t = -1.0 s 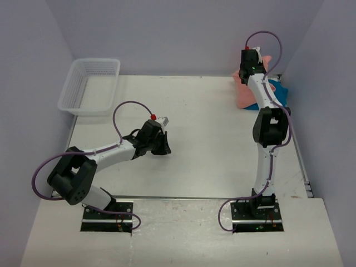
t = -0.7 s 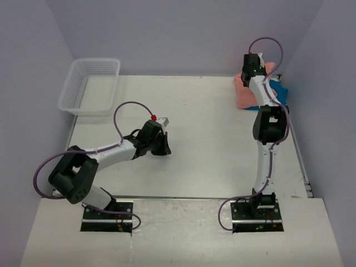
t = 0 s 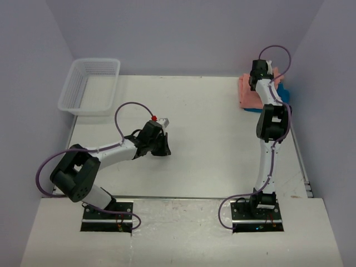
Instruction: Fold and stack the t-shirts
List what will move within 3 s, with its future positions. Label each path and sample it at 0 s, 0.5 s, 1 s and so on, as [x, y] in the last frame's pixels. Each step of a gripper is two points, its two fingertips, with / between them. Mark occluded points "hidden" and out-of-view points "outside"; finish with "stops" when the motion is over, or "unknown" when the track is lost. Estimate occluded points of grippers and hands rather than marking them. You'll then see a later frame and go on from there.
pink folded t-shirt: [259, 90] [260, 90] [265, 92] stops
robot's left gripper: [170, 153]/[170, 153] [170, 153]/[170, 153] [169, 155]/[169, 155] [169, 156]/[169, 156] [168, 154]/[168, 154] [152, 142]/[169, 143] [137, 134]/[157, 133]
robot's right gripper: [274, 94]/[276, 93] [275, 93]/[276, 92] [273, 95]/[290, 93] [265, 84]/[280, 82] [244, 93]/[244, 93] [211, 113]/[229, 113] [213, 117]/[231, 115]

